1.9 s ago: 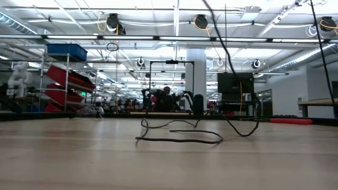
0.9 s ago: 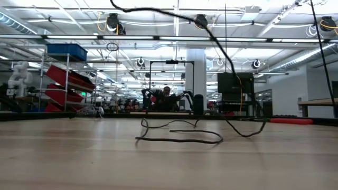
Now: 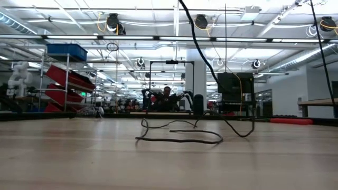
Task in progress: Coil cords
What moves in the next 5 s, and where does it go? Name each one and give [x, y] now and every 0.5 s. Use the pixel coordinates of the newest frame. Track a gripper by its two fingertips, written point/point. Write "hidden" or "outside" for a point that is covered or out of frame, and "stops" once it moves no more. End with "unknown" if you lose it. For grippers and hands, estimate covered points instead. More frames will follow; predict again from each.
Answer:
black cord: [204, 108] [204, 108] [187, 118] [170, 128] [156, 136] stops

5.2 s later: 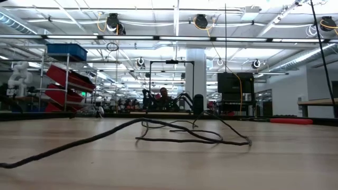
black cord: [156, 136] [156, 136] [156, 136] [157, 137] [157, 137] [157, 138] [157, 138] [157, 137] [157, 135] [160, 128] [165, 118]

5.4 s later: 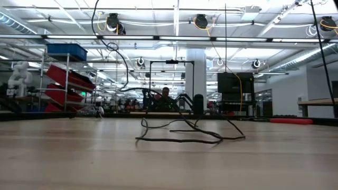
black cord: [169, 111] [167, 112] [165, 113] [164, 114] [163, 114] [163, 114] [163, 114] [164, 114] [163, 114] stops
robot's right gripper: outside [140, 28]/[140, 30] [176, 39]/[175, 44] outside/[213, 1] [211, 10]/[211, 13] [182, 32]/[185, 37] [126, 28]/[134, 36] [111, 31]/[120, 38] [116, 40]/[116, 41] [112, 47]/[113, 47] [127, 43]/[127, 43]

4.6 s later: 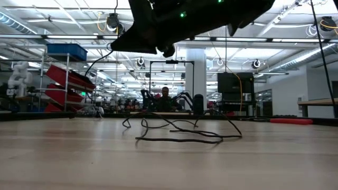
black cord: [161, 112] [162, 111] [165, 111] [168, 110] [168, 110] [169, 109] [167, 109] [165, 110] [162, 111] [161, 113] [164, 115]
robot's right gripper: [114, 47]/[114, 47] [132, 44]/[132, 44] outside outside outside outside outside outside outside [133, 6]/[134, 12] [141, 8]/[145, 17]

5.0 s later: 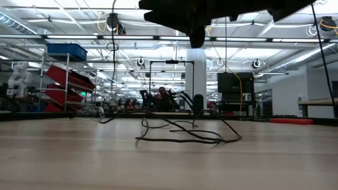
black cord: [164, 115] [165, 115] [165, 115] [166, 115] [165, 115] [166, 115] [167, 113] [176, 108] [187, 105] [199, 103] [178, 103]
robot's right gripper: [141, 8]/[145, 17] [113, 21]/[118, 30] [102, 21]/[109, 29] [124, 27]/[132, 32] [118, 33]/[126, 38] [122, 37]/[123, 37] [133, 17]/[133, 17] outside outside outside outside

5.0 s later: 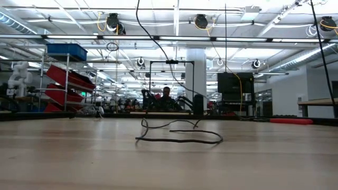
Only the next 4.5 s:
black cord: [178, 103] [175, 103] [175, 103] [176, 104] [176, 105] [172, 105] [169, 106] [155, 108] stops
robot's right gripper: outside outside outside outside outside outside outside [150, 15]/[150, 18] [161, 27]/[163, 30] [165, 20]/[166, 24]

